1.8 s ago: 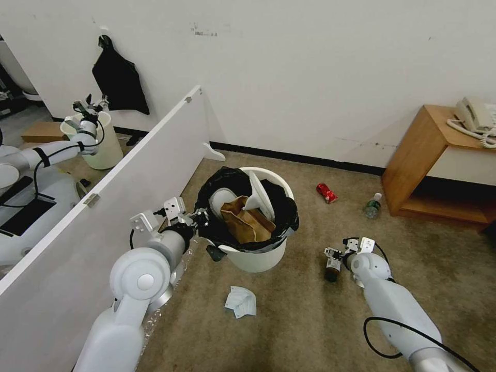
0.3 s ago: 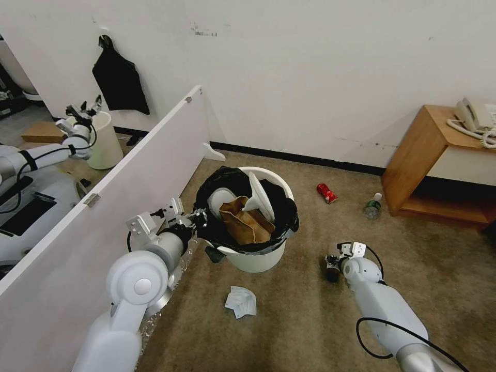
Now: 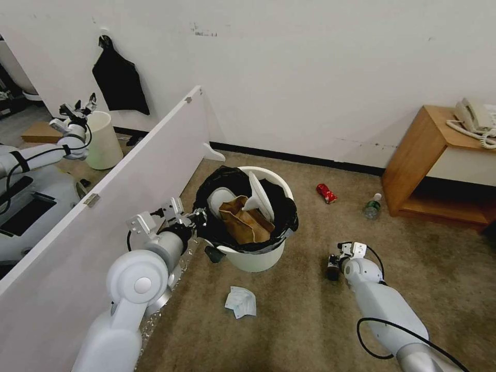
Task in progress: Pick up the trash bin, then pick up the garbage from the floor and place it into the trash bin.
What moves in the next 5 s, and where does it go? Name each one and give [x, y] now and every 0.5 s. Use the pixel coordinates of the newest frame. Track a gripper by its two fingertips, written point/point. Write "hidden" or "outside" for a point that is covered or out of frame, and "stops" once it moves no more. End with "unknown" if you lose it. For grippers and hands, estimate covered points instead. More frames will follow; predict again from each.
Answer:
white trash bin with black liner: [247, 219] [246, 218] [247, 218] [249, 217] [253, 221] [257, 225] [262, 228] [266, 230] stops
clear plastic bottle with dark cap: [333, 267] [335, 263] [364, 228] [349, 171] [333, 139] [318, 144] [304, 162] [292, 177] [289, 182] [286, 187] [272, 195]
robot's left gripper: [205, 207]/[206, 207] [204, 207]/[205, 206] [204, 207]/[206, 207] [206, 206]/[208, 205] [209, 208]/[211, 208] [214, 211]/[216, 210] [221, 213]/[223, 212] stops
robot's right gripper: [337, 258]/[331, 256] [339, 255]/[332, 254] [365, 228]/[358, 227] [362, 161]/[353, 161] [334, 127]/[324, 131] [314, 133]/[305, 139] [299, 154]/[292, 160] [290, 176]/[283, 181] [287, 183]/[281, 189] [285, 186]/[278, 192] [296, 178]/[276, 195]

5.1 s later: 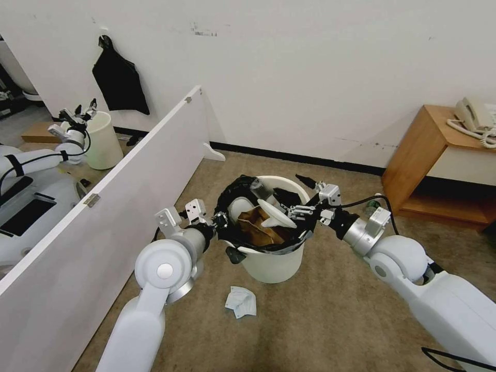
white trash bin with black liner: [267, 229] [269, 228] [260, 226] [253, 222] [243, 210] [239, 205] [241, 203] [240, 203] [242, 204] [242, 205] [239, 201]
clear plastic bottle with dark cap: [268, 197] [268, 198] [253, 196] [246, 194] [234, 182] [232, 177] [234, 174] [233, 175] [235, 176] [235, 177] [231, 174]
light blue face mask: [241, 301] [241, 301] [241, 301] [241, 301] [241, 301] [241, 301] [241, 301] [241, 301] [240, 316] stops
robot's left gripper: [225, 214]/[227, 213] [228, 214]/[229, 213] [221, 212]/[222, 212] [212, 209]/[213, 209] [199, 200]/[200, 199] [197, 194]/[198, 193] stops
robot's right gripper: [299, 176]/[276, 195] [306, 170]/[281, 190] [320, 133]/[290, 155] [350, 109]/[316, 131] [376, 141]/[340, 145] [368, 185]/[335, 187] [363, 197]/[330, 201] [358, 202]/[326, 206] [358, 199]/[326, 203] [357, 196]/[325, 200] [345, 215]/[316, 221]

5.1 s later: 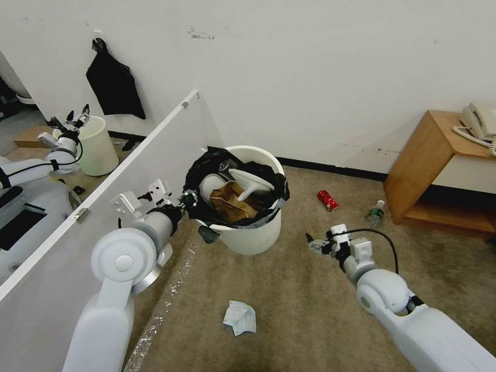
white trash bin with black liner: [239, 200] [236, 201] [239, 201] [238, 201] [238, 201] [238, 203] [241, 206] [243, 209] [244, 209] [245, 211] [247, 215]
clear plastic bottle with dark cap: [230, 173] [228, 174] [230, 174] [229, 173] [229, 173] [230, 176] [232, 180] [236, 182] [236, 183] [237, 185] [239, 188]
light blue face mask: [240, 317] [241, 317] [245, 317] [260, 316] stops
robot's left gripper: [197, 191]/[198, 191] [194, 192]/[195, 191] [196, 193]/[197, 192] [195, 191]/[197, 190] [195, 191]/[197, 190] [197, 194]/[199, 193] [200, 197]/[201, 197] [202, 199]/[204, 198] [202, 200]/[203, 199] [203, 203]/[204, 202] [207, 204]/[208, 204]
robot's right gripper: [340, 221]/[311, 228] [324, 233]/[297, 242] [325, 232]/[297, 241] [325, 231]/[297, 240] [324, 235]/[297, 245] [310, 262]/[287, 278] [295, 299]/[281, 326] [300, 293]/[286, 317] [293, 289]/[279, 312] [289, 288]/[275, 311] [286, 284]/[271, 305]

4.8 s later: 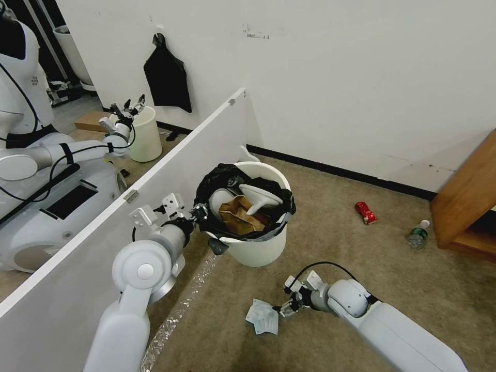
light blue face mask: [263, 317] [263, 317] [263, 317] [263, 317] [265, 316] [269, 306] [273, 297] [279, 289] [296, 265] [322, 222] [337, 183]
robot's right gripper: [288, 285]/[273, 307] [281, 283]/[266, 304] [274, 285]/[260, 306] [273, 289]/[259, 310] [273, 293]/[259, 314] [271, 293]/[265, 302] [270, 291]/[270, 291] [279, 278]/[279, 278] [296, 256]/[296, 256] [324, 216]/[324, 216] [343, 168]/[343, 168]

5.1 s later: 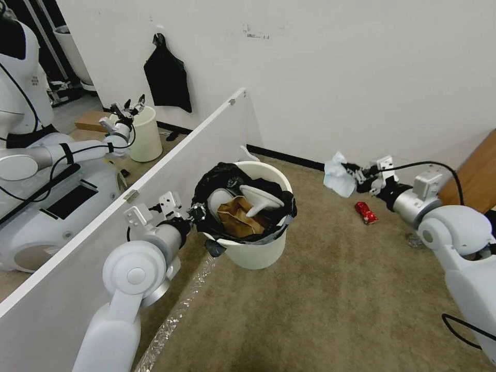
white trash bin with black liner: [246, 215] [253, 222] [262, 228] [274, 232] [287, 237] [290, 238] [291, 239] stops
clear plastic bottle with dark cap: [238, 188] [245, 195] [256, 200] [267, 204] hidden hidden hidden hidden hidden hidden hidden
light blue face mask: [339, 175] [336, 146] [309, 161] [294, 186] [292, 195] [290, 202] [288, 210] [284, 220] [284, 219] [287, 214] [290, 210]
robot's left gripper: [204, 204]/[205, 203] [211, 210]/[212, 209] [222, 213]/[223, 213] [232, 216]/[233, 215] [246, 221]/[247, 220] [253, 220]/[254, 219] [252, 219]/[253, 218] [253, 217]/[254, 216] [253, 217]/[254, 216] [254, 217]/[255, 217] [255, 220]/[257, 219]
robot's right gripper: [345, 160]/[345, 160] [340, 129]/[340, 129] [310, 142]/[310, 142] [294, 171]/[294, 171] [287, 180]/[287, 180] [288, 188]/[288, 189] [287, 204]/[287, 204] [283, 213]/[283, 214] [285, 209]/[282, 213] [291, 199]/[278, 216] [305, 182]/[285, 207]

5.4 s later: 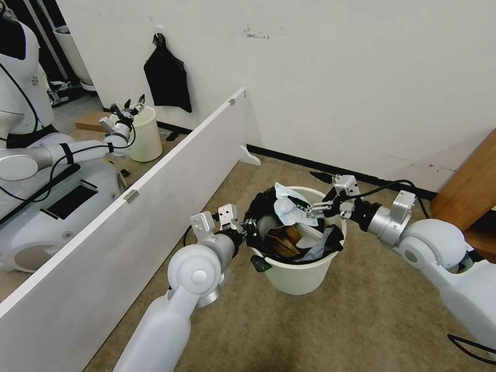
white trash bin with black liner: [295, 239] [294, 239] [292, 239] [282, 232] [258, 209] [251, 196] [249, 194] [251, 194] [253, 192] [254, 191] [250, 187]
light blue face mask: [293, 206] [285, 215] [277, 224] [264, 221] [242, 202] [235, 192] [234, 192] [236, 191] [238, 188] [239, 188] [235, 184]
robot's left gripper: [254, 220]/[256, 219] [252, 219]/[254, 218] [251, 219]/[253, 218] [243, 216]/[244, 215] [216, 194]/[217, 193] [211, 182]/[212, 181] [210, 180]/[211, 180] [211, 180]/[212, 179] [211, 179]/[213, 178] [214, 177]/[215, 177] [206, 175]/[207, 174]
robot's right gripper: [313, 173]/[291, 197] [301, 196]/[280, 215] [305, 194]/[282, 209] [328, 147]/[300, 166] [383, 129]/[344, 132] [405, 127]/[362, 127] [397, 129]/[356, 129] [393, 130]/[352, 131] [393, 134]/[353, 134] [394, 134]/[355, 133] [392, 137]/[353, 137]

